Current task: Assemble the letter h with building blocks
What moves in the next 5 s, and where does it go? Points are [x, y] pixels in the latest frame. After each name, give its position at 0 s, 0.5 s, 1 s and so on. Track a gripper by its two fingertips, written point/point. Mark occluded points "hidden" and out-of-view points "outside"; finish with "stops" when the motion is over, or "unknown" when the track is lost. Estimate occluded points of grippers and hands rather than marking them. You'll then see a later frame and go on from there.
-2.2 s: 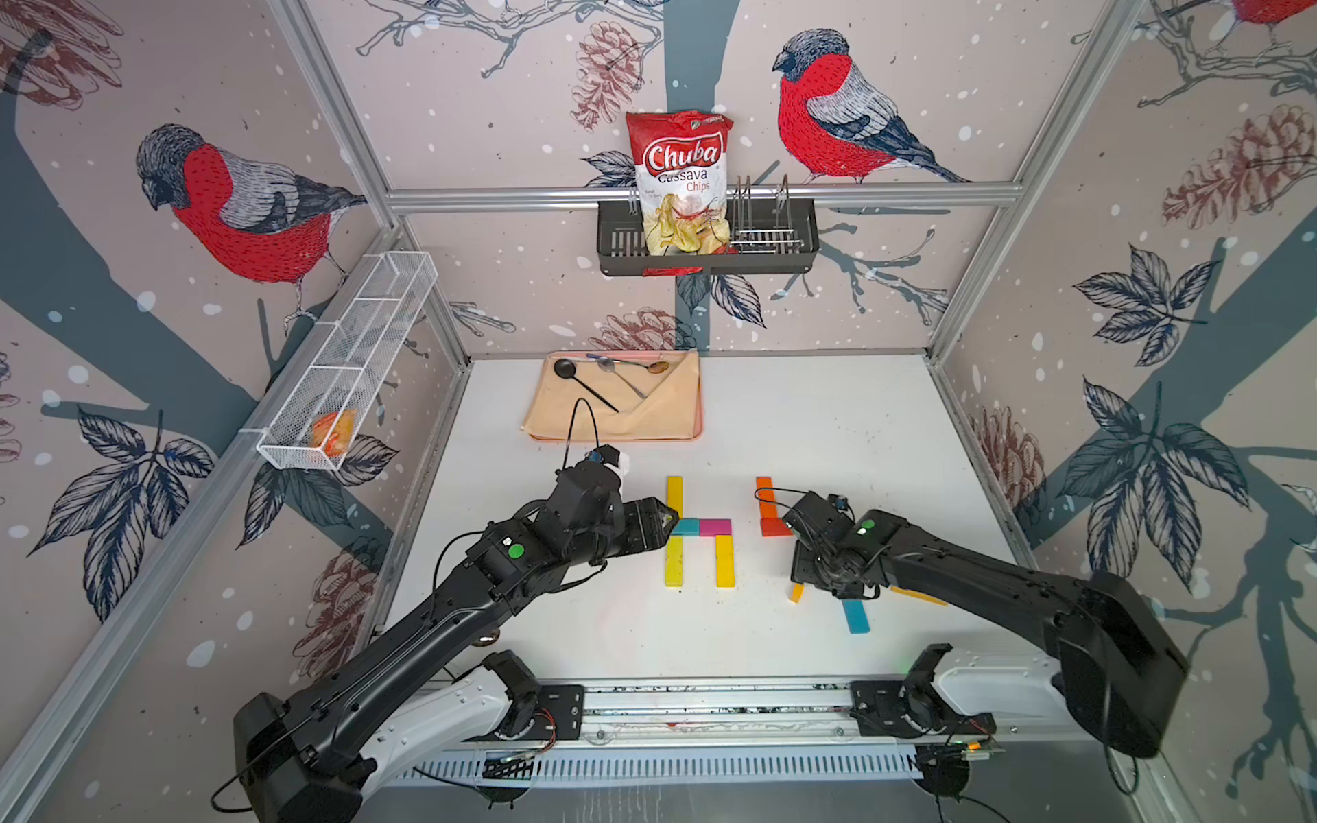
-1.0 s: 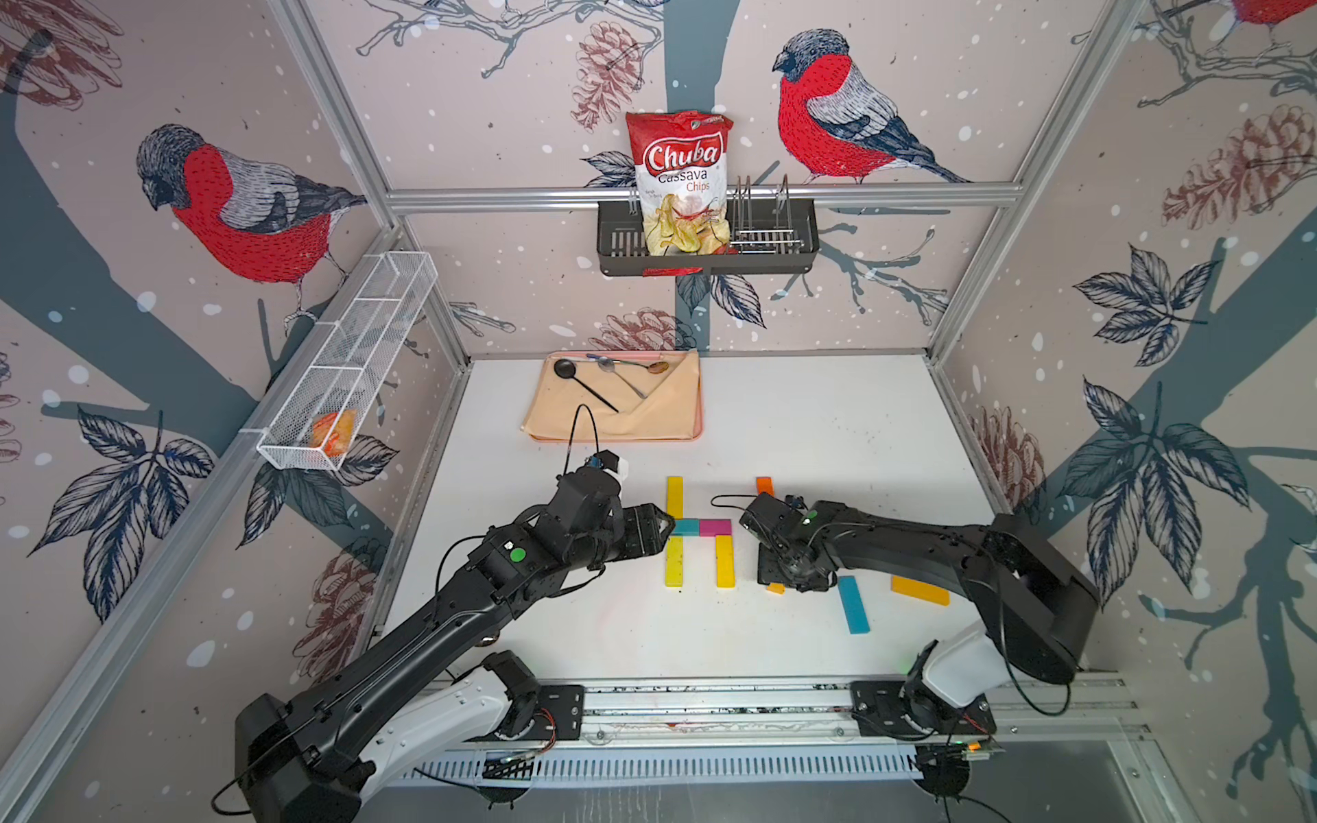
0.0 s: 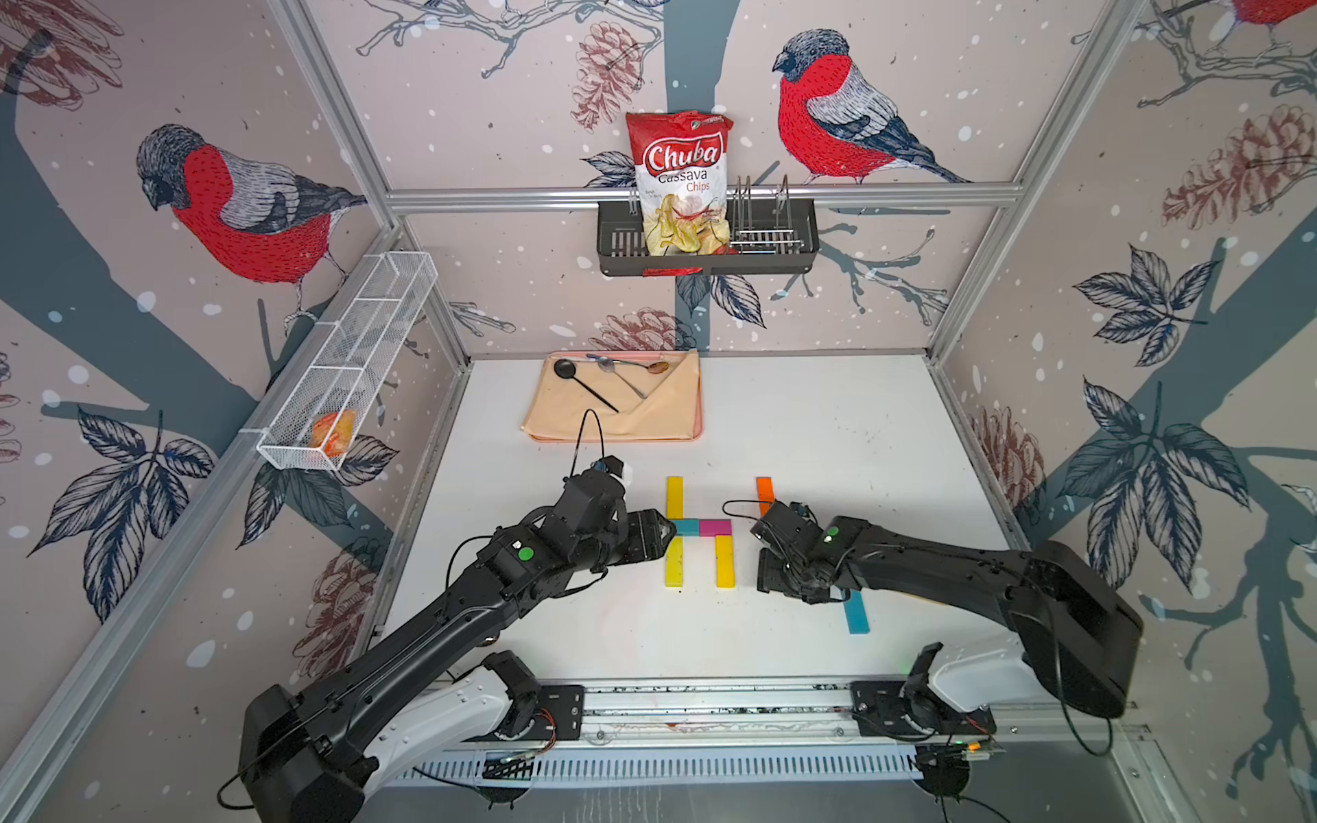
robot's right gripper: [762, 578]/[798, 585] [774, 563]/[825, 570] [772, 570]/[810, 569] [793, 542]/[824, 547] [805, 521]/[843, 530] [810, 512]/[854, 529] [793, 510]/[831, 528] [798, 501]/[835, 519] [801, 511]/[835, 524] [797, 505]/[830, 519] [791, 504]/[823, 518]

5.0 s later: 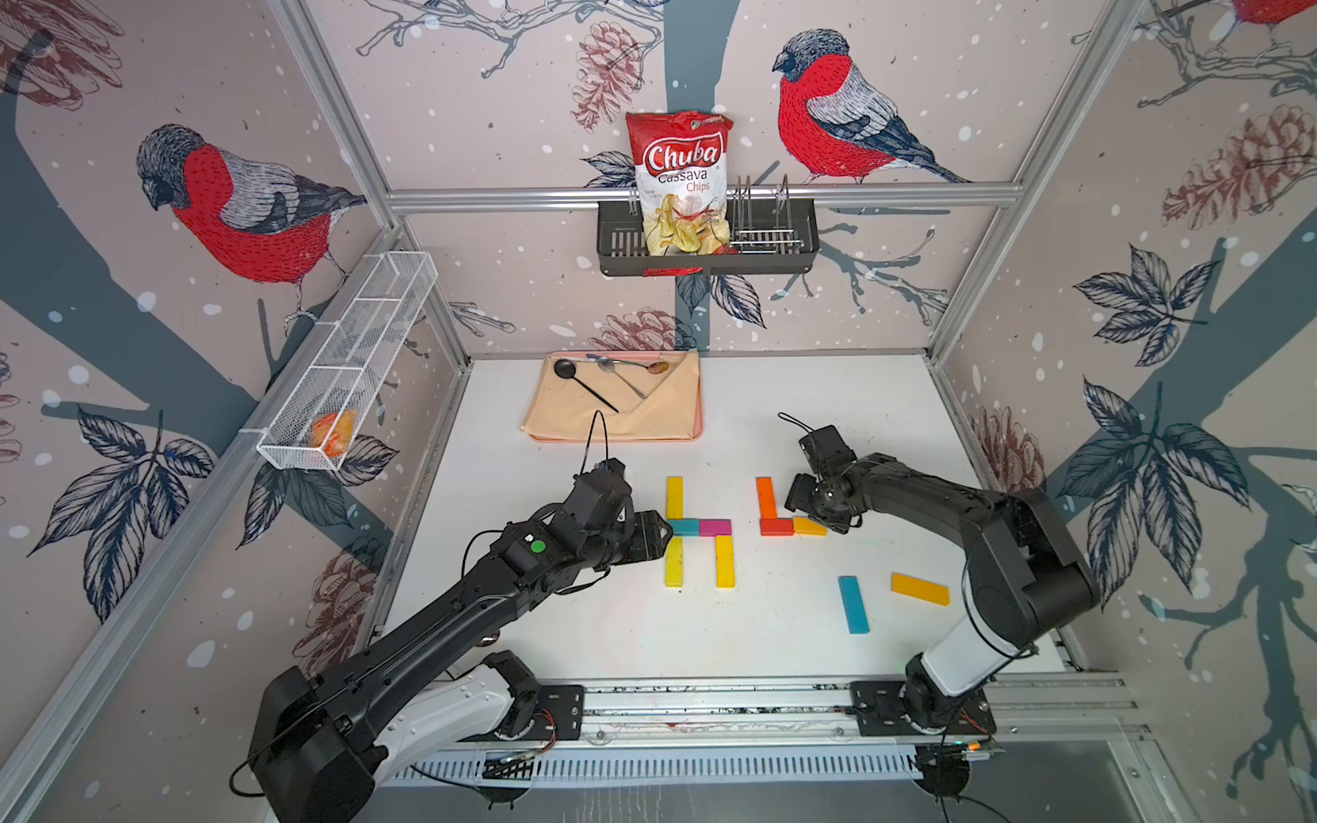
robot's right gripper: [791, 504]/[823, 518] [789, 498]/[822, 512] [797, 509]/[829, 521] [800, 514]/[833, 525] [797, 508]/[833, 523] [809, 546]/[845, 559] [803, 541]/[837, 553] [802, 536]/[835, 548] [811, 499]/[849, 516] [796, 503]/[831, 518] [788, 507]/[822, 521]

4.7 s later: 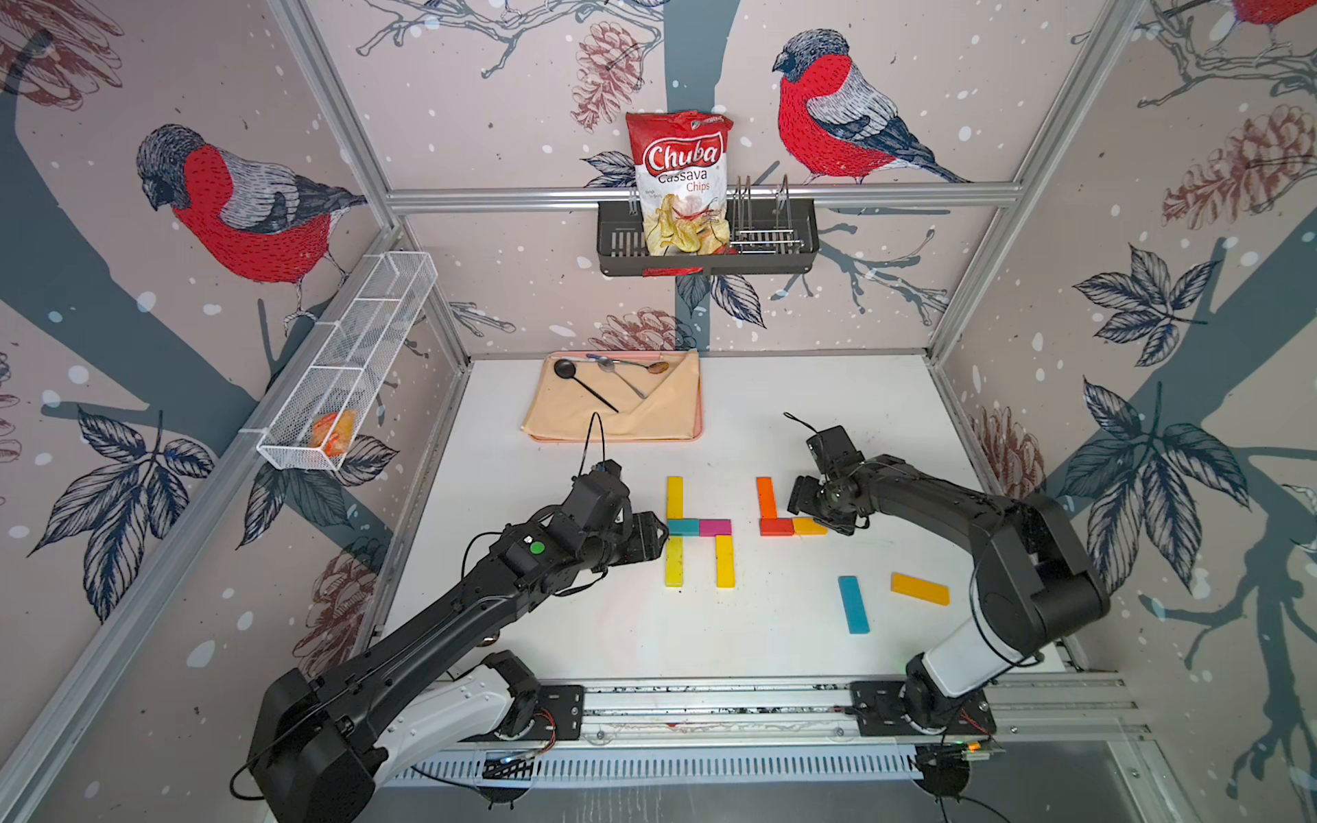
long amber block: [920, 588] [920, 588] [920, 588] [920, 588] [920, 588] [920, 588] [920, 588] [920, 588] [921, 592] [877, 591] [801, 584]
robot's right gripper: [791, 507]/[825, 521] [787, 507]/[821, 520] [768, 491]/[810, 499] [751, 498]/[775, 499] [751, 499]/[768, 500] [746, 486]/[783, 487] [853, 530]/[907, 556] [904, 557]/[937, 603] [911, 586]/[924, 610] [894, 548]/[904, 560] [796, 563]/[811, 565]

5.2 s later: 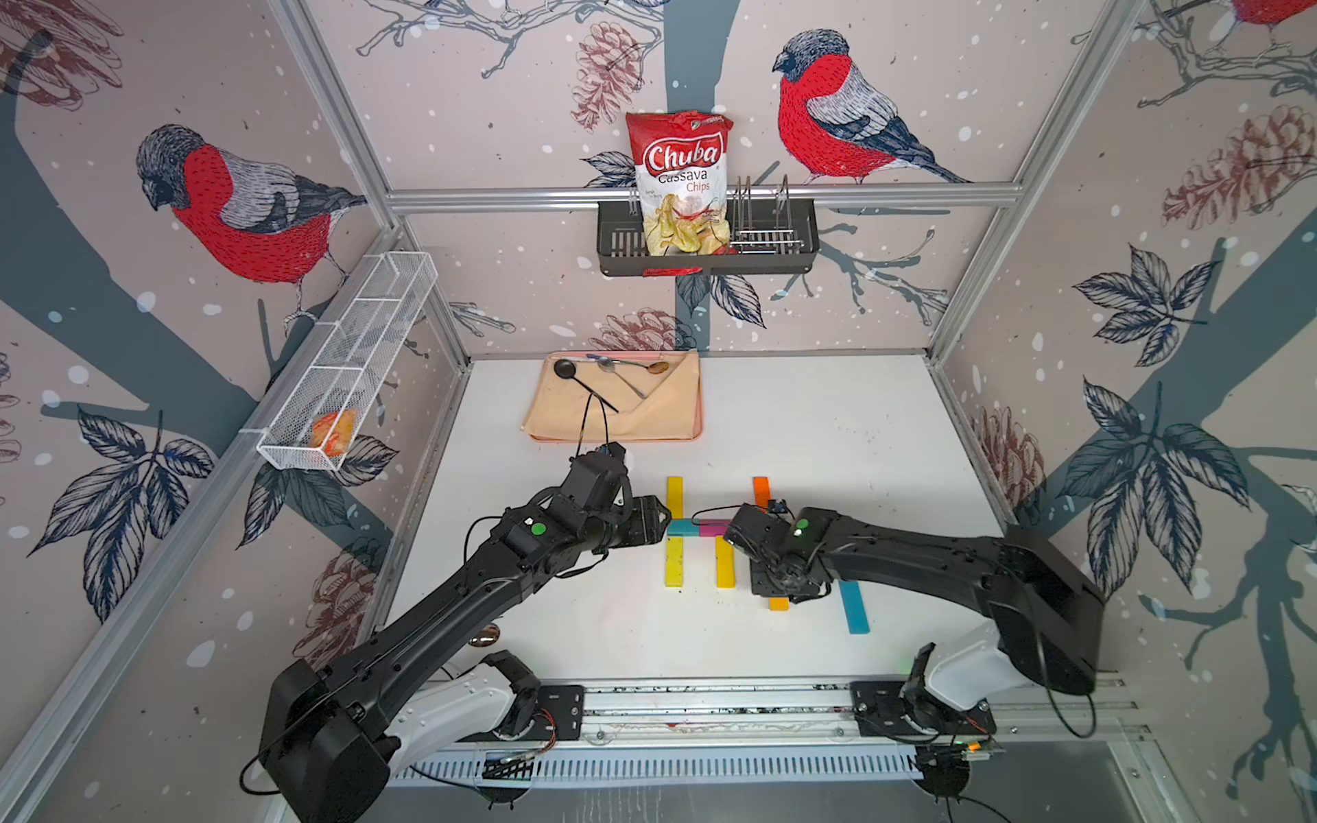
robot's right gripper: [767, 581]/[782, 581] [754, 579]/[787, 579] [766, 579]/[781, 580] [762, 568]/[777, 568] [756, 564]/[781, 565] [761, 561]/[779, 561] [763, 560]/[779, 560] [761, 560]/[776, 560] [752, 553]/[784, 554] [819, 582]/[858, 592] [815, 570]/[830, 573]

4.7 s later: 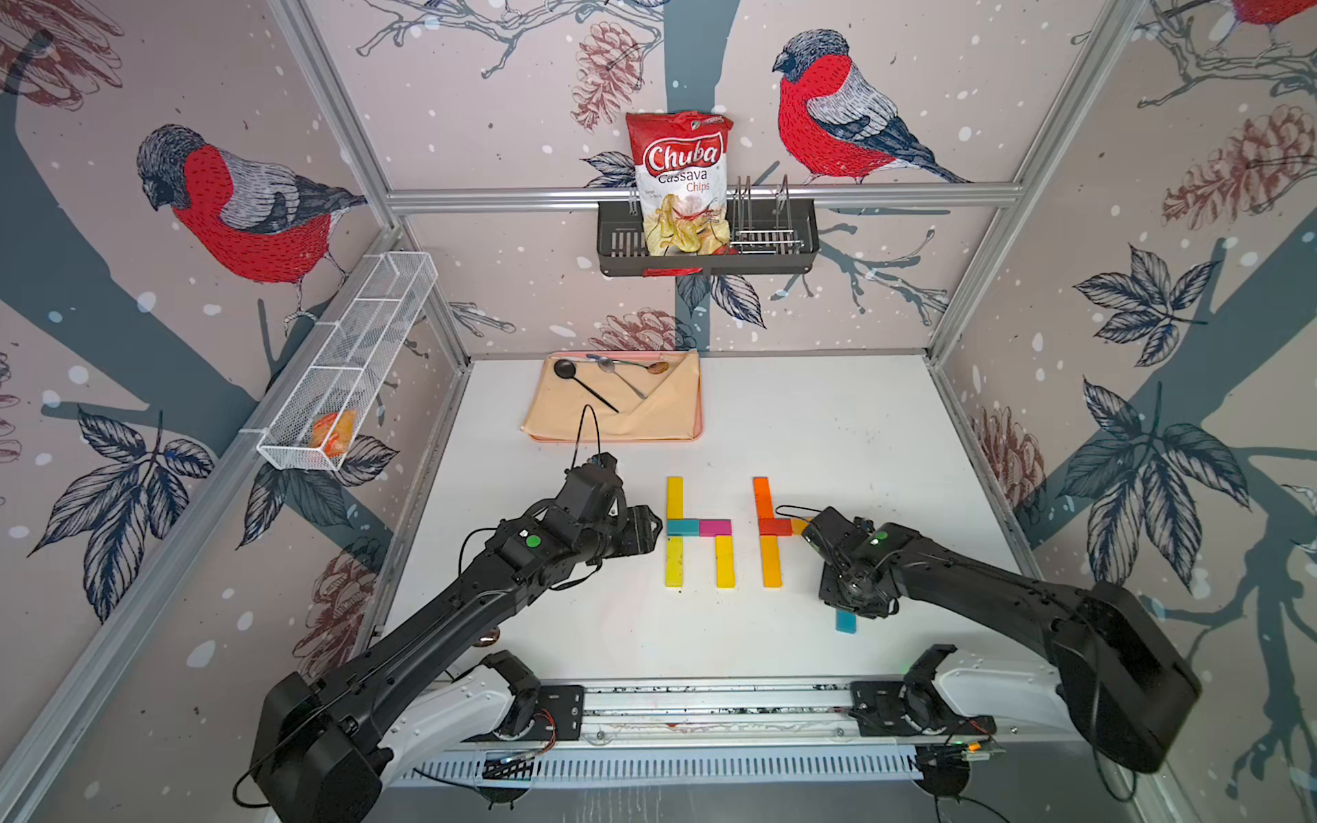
long blue block: [846, 603] [837, 591] [829, 579] [822, 570] [817, 563] stops
robot's right gripper: [835, 596]/[854, 602] [811, 565]/[825, 567] [804, 573]/[836, 577] [812, 564]/[827, 567] [808, 569]/[823, 570] [798, 563]/[834, 566] [811, 571]/[845, 576] [815, 568]/[847, 573] [816, 569]/[845, 574] [815, 563]/[845, 569] [805, 558]/[841, 564]

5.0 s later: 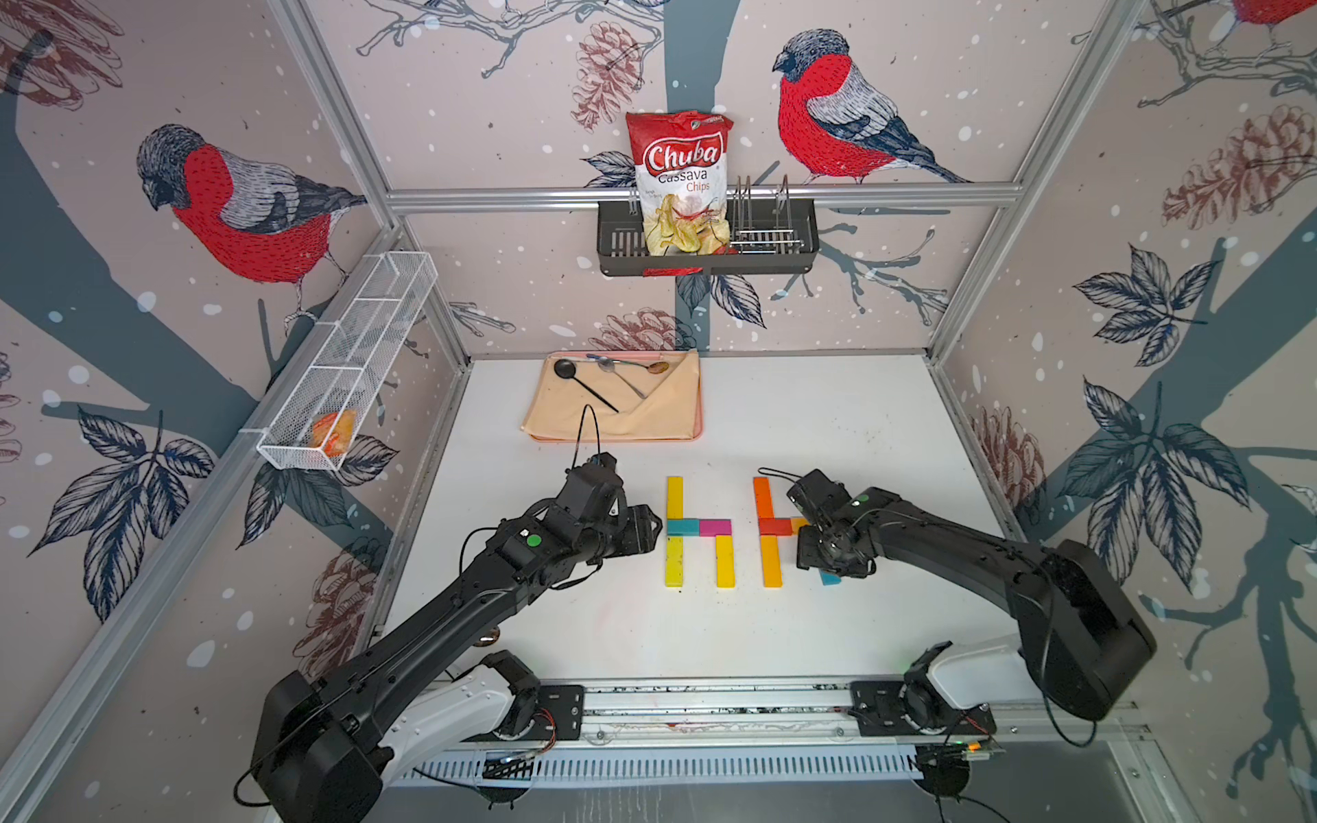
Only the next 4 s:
robot's left gripper: [629, 529]/[661, 525] [628, 530]/[660, 525] [628, 530]/[660, 526] [610, 476]/[654, 471] [471, 488]/[527, 464] [456, 516]/[506, 492] [478, 472]/[530, 460] [495, 468]/[544, 457] [497, 467]/[547, 457]
robot's right gripper: [805, 558]/[841, 564] [805, 564]/[833, 570] [807, 561]/[840, 568] [827, 465]/[880, 487] [917, 464]/[969, 499] [955, 512]/[1003, 554] [880, 465]/[931, 481] [888, 453]/[939, 470] [888, 453]/[939, 470]

